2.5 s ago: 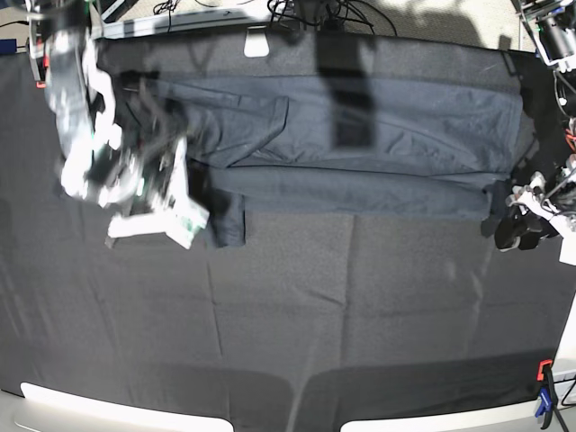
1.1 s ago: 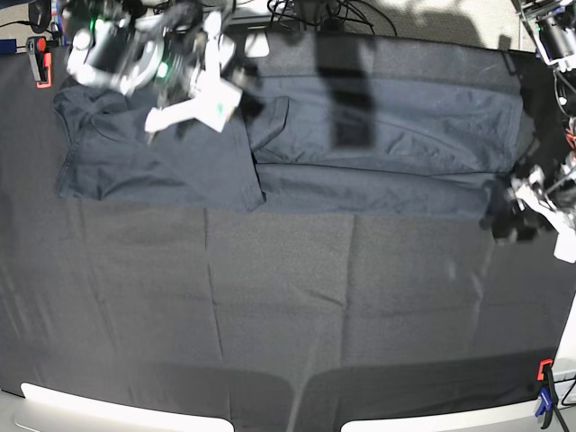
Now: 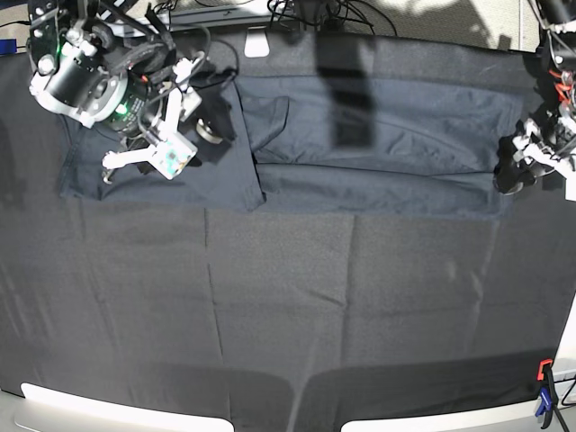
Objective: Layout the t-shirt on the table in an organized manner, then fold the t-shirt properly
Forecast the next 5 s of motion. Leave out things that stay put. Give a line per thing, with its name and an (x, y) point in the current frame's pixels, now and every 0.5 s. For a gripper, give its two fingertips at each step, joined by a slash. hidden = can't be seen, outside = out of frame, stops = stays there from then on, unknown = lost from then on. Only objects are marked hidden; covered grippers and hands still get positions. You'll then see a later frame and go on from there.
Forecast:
dark blue-gray t-shirt: (287, 146) (287, 146) (287, 146) (296, 146) (308, 146) (286, 145) (257, 144) stops
robot's left gripper: (514, 188)/(501, 190) (507, 175)/(492, 178) (490, 174)/(481, 177) (486, 174)/(485, 174) (531, 185)/(530, 185) (445, 190)/(443, 189) (333, 172)/(331, 171) (294, 174)/(292, 174) (224, 183)/(203, 166) (303, 225)/(279, 212) (292, 187)/(269, 175)
robot's right gripper: (216, 142)/(199, 164) (215, 141)/(198, 163) (215, 142)/(198, 163) (215, 141)/(198, 163) (112, 191)/(91, 206) (95, 179)/(75, 191) (95, 179)/(75, 190) (95, 179)/(75, 190) (102, 180)/(82, 191) stops

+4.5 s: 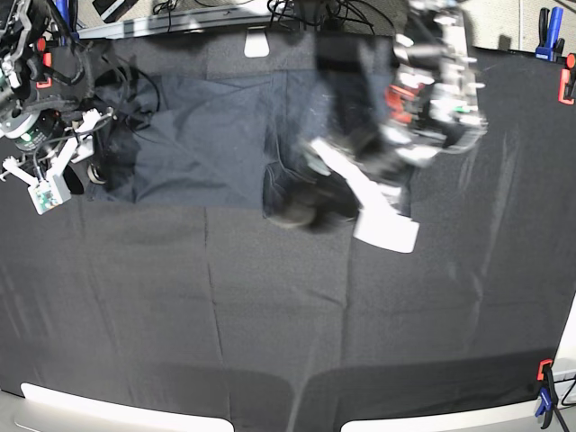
dark blue-gray t-shirt: (256, 143) (256, 143) (256, 143) (256, 143) (256, 143) (256, 143) (256, 143) (256, 143) (258, 143) (257, 144) (243, 146)
robot's left gripper: (294, 222)/(270, 209) (295, 187)/(272, 175) (270, 211)/(247, 200) (348, 253)/(320, 239) (408, 224)/(382, 213) (408, 224)/(381, 213) (408, 224)/(382, 213) (409, 228)/(382, 216) (409, 228)/(382, 217) (409, 228)/(382, 216) (409, 221)/(383, 209)
robot's right gripper: (103, 182)/(83, 193) (103, 181)/(83, 192) (102, 177)/(82, 188) (107, 149)/(80, 161) (100, 155)/(77, 158) (132, 151)/(111, 152) (103, 136)/(82, 140) (119, 131)/(100, 133) (139, 142)/(121, 142) (144, 150)/(141, 150) (95, 168)/(94, 168)

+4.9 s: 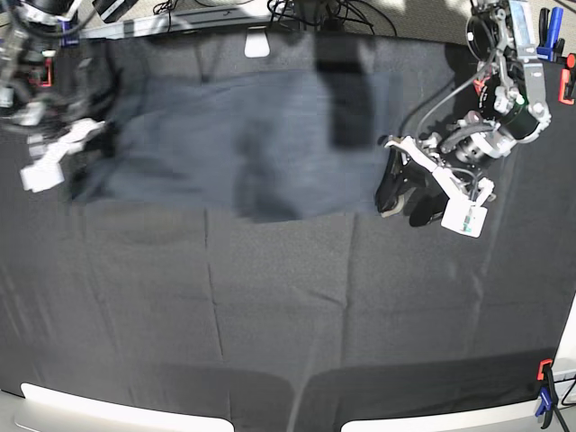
dark blue-gray t-shirt: (241, 145) (248, 150) (294, 149) (305, 149) (299, 149) (298, 149) (298, 149) (298, 149) (310, 155) (304, 153) (304, 153)
robot's left gripper: (409, 224)/(382, 212) (410, 220)/(383, 208) (409, 212)/(383, 201) (409, 210)/(383, 198) (436, 213)/(410, 201) (426, 216)/(401, 203) (361, 207)/(339, 189) (351, 206)/(340, 200) (409, 219)/(408, 219) (409, 217)/(382, 209) (445, 219)/(419, 214)
robot's right gripper: (107, 162)/(105, 162) (170, 170)/(168, 171) (293, 155)/(290, 157) (359, 173)/(357, 176) (410, 154)/(390, 176) (370, 185)/(345, 212) (153, 208)/(126, 220) (96, 202)/(70, 209) (98, 202)/(73, 210) (99, 203)/(73, 210) (102, 205)/(76, 213)

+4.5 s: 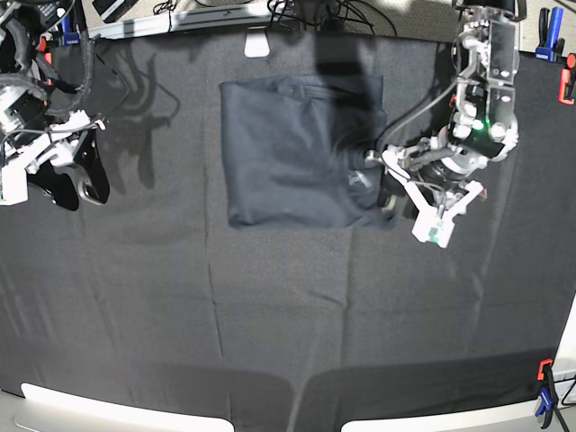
dark blue-gray t-shirt: (304, 153) (304, 153) (303, 154) (304, 153) (307, 151) (311, 149) (305, 150) (304, 151) (303, 151) (308, 171) (315, 173)
robot's left gripper: (409, 217)/(382, 209) (445, 219)/(419, 214) (402, 123)/(382, 111) (375, 121)/(354, 110) (347, 96)/(346, 95) (394, 96)/(393, 95) (398, 120)/(390, 115) (351, 66)/(350, 66) (332, 86)/(332, 86) (348, 138)/(348, 138) (393, 206)/(393, 206)
robot's right gripper: (99, 203)/(73, 210) (102, 205)/(76, 213) (102, 205)/(76, 213) (102, 205)/(76, 213) (102, 205)/(76, 213) (102, 205)/(76, 213) (176, 211)/(161, 219) (249, 239)/(249, 239) (245, 218)/(245, 218) (240, 207)/(240, 207) (255, 146)/(255, 146)

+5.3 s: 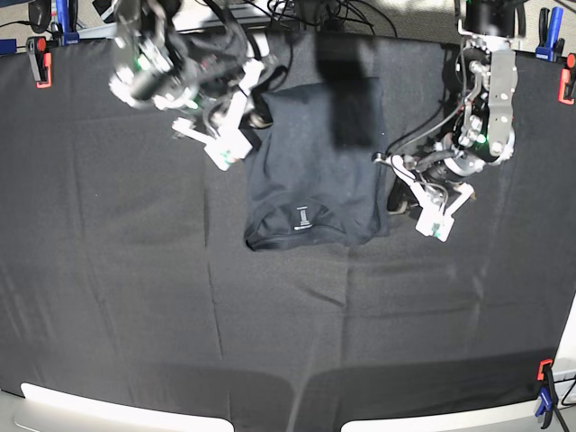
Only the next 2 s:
robot's left gripper: (393, 210)/(393, 210) (446, 170)/(446, 170) (472, 24)/(472, 24) outside (456, 13)/(451, 14)
robot's right gripper: (267, 129)/(267, 129) (159, 116)/(159, 116) outside outside outside

